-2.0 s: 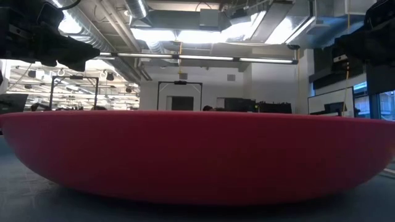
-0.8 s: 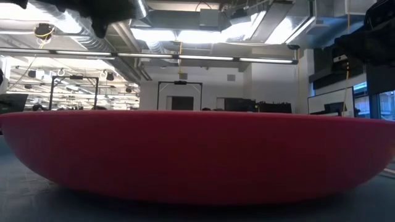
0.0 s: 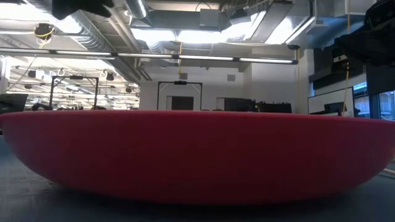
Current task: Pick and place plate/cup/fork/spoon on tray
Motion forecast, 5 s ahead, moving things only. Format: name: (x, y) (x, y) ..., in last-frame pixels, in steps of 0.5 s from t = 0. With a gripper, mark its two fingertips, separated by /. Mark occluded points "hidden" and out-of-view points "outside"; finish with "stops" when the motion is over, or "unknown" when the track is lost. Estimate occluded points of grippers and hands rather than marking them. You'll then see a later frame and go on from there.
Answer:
red translucent faceted cup: hidden hidden hidden hidden hidden hidden hidden hidden (73, 28) (71, 57) (70, 89)
robot's left gripper: (110, 13)/(112, 6) (47, 11)/outside outside outside outside outside outside outside (45, 10)/(45, 10) (93, 45)/(93, 45) (92, 76)/(91, 76)

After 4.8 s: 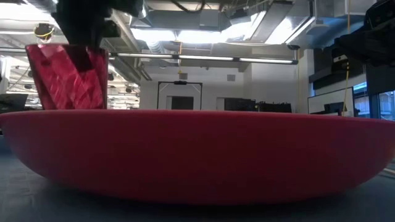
red translucent faceted cup: (70, 85) (70, 94) (72, 94) (74, 95) stops
robot's left gripper: (92, 69)/(92, 69) (94, 80)/(93, 80) (94, 80)/(93, 80) (100, 80)/(96, 80) (100, 80)/(96, 80) (109, 42)/(105, 39) (79, 12)/(72, 4) outside outside (104, 7)/outside (103, 25)/(95, 18)
robot's right gripper: (331, 36)/(327, 38) (331, 36)/(327, 38) (331, 36)/(327, 38) (331, 36)/(327, 38) (331, 36)/(327, 38) (331, 36)/(327, 38) (331, 36)/(327, 38) (331, 36)/(327, 38) (331, 36)/(327, 38) (331, 31)/(327, 33) (333, 27)/(329, 29)

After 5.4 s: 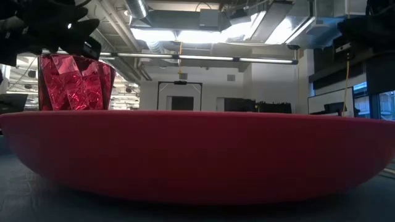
robot's left gripper: (98, 21)/(89, 13) (99, 24)/(91, 18) (100, 32)/(92, 26) stops
robot's right gripper: (335, 20)/(330, 22) (335, 42)/(331, 44) stops

